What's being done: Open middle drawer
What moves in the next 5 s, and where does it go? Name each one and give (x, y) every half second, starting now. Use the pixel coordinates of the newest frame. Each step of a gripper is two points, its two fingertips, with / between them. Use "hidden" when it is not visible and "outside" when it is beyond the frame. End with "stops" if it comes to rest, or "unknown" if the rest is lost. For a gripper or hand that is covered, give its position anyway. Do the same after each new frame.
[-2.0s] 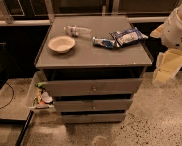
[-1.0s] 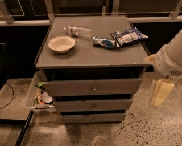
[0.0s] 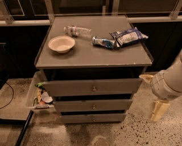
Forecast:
robot gripper: (140, 76)/(154, 121) (135, 82)/(147, 124) (130, 87)/(141, 126) (127, 92)/(136, 128) (125, 95)/(133, 130) (123, 97)/(130, 131) (122, 99)/(127, 130) (120, 98)/(124, 129) (120, 97)/(123, 127) (117, 95)/(120, 124) (114, 95)/(117, 122)

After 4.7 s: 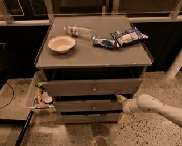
gray drawer with metal knob: (93, 102) (93, 102) (93, 102) (93, 102) (93, 102) (93, 103) (93, 104) (93, 104) (93, 105) (93, 107) (93, 110)
robot gripper: (116, 95)/(119, 123) (112, 95)/(116, 122) (110, 95)/(113, 120) (110, 95)/(113, 120) (108, 96)/(110, 116) (107, 98)/(108, 111) (107, 100)/(108, 109) (107, 100)/(108, 109) (108, 102)/(109, 112) (109, 105)/(110, 116) (111, 110)/(112, 119)

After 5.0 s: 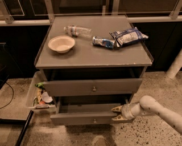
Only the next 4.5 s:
gray drawer with metal knob: (93, 110) (93, 110) (93, 111) (93, 112) (93, 114) (93, 116) stops
robot gripper: (111, 110)/(112, 119) (111, 110)/(112, 120) (111, 111)/(112, 120) (111, 113)/(113, 126) (112, 117)/(113, 130) (113, 121)/(114, 131) (113, 121)/(114, 131) (113, 121)/(114, 131) (113, 117)/(118, 137) (113, 113)/(122, 142)

